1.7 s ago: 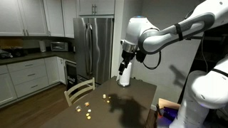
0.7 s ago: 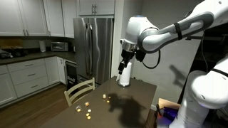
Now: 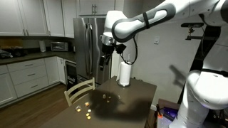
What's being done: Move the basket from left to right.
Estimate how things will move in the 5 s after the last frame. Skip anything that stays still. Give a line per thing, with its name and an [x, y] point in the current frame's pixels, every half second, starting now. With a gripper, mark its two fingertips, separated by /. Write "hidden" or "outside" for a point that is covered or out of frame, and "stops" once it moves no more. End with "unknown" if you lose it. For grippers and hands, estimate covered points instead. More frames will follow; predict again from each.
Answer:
gripper: [107, 65]/[102, 70] [92, 72]/[87, 77] [83, 81]/[78, 87] [80, 83]/[75, 88] [74, 90]/[68, 97] [67, 108]/[59, 116] [65, 114]/[56, 122] [65, 120]/outside [57, 127]/outside outside outside

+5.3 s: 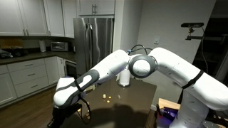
black wire basket: hidden [48, 127] [43, 127] [48, 123] [61, 114] [74, 112] [87, 111] [95, 111] [99, 109] [100, 109] [102, 109]
wrapped yellow candy: hidden hidden hidden [56, 124] [67, 114] [78, 111] [89, 109] [96, 108] [99, 108] [101, 108] [102, 109]
wrapped orange candy: hidden hidden hidden [63, 121] [74, 111] [84, 108] [95, 106] [101, 106] [104, 106] [106, 106] [107, 107]
gripper: outside [59, 127]/[58, 127] [57, 122]/[56, 122] [64, 113]/[64, 113] [75, 103]/[74, 103] [86, 96]/[86, 97] [95, 98]/[95, 98] [102, 99]/[101, 99] [105, 99]/[105, 99] [106, 99]/[106, 99] [107, 99]/[107, 100]

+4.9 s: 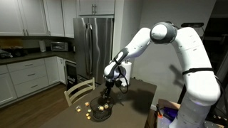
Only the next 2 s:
wrapped orange candy: [106, 106] [108, 111] stops

